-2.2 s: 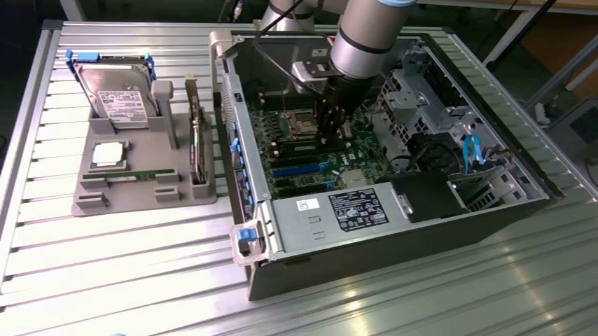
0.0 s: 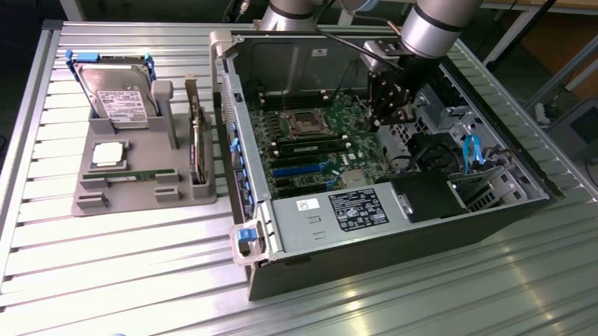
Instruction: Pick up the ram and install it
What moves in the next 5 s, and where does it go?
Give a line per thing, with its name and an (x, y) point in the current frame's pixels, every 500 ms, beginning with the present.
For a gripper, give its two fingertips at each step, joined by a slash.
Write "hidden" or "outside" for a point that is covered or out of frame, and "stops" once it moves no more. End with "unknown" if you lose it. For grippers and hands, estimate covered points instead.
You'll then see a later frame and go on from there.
black robot gripper: (369, 131)/(367, 127) (365, 131)/(363, 127) (361, 131)/(359, 127) (357, 131)/(355, 128) (353, 132)/(352, 129) (350, 136)/(348, 132) (346, 140)/(345, 136) (340, 142)/(340, 138) (328, 139)/(328, 135) (306, 140)/(305, 137) (290, 142)/(289, 138)

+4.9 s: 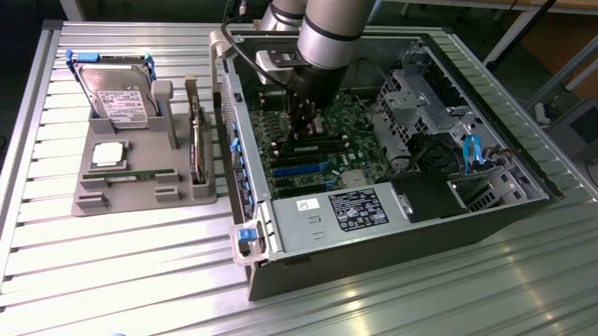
black robot gripper: (290, 141)/(289, 137) (294, 144)/(293, 140) (313, 142)/(312, 138) (328, 138)/(326, 134) (340, 132)/(338, 128) (352, 130)/(350, 126) (360, 128)/(358, 125) stops

